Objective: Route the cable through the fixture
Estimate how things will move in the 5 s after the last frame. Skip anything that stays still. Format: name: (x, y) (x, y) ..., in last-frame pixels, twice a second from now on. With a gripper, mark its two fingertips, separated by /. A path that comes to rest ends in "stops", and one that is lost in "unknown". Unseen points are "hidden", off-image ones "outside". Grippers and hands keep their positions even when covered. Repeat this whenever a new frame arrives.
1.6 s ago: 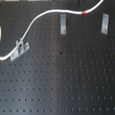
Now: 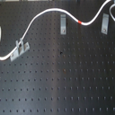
white cable with red marker: (61, 10) (63, 12) (63, 11) (63, 11) (63, 10) (62, 10) (60, 9) (59, 10) (55, 9) (50, 8) (51, 8)
robot gripper: outside (113, 12)/(113, 12) (112, 14)/(113, 14) (111, 15)/(113, 15) (110, 15)/(113, 16) (107, 14)/(110, 15) (102, 14)/(105, 14) (96, 14)/(100, 15) (86, 16)/(89, 16) (77, 19)/(81, 19) (79, 24)/(83, 24)

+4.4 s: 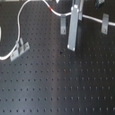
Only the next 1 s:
robot gripper: (76, 18)/(80, 19) (79, 22)/(83, 23) (81, 27)/(86, 27)

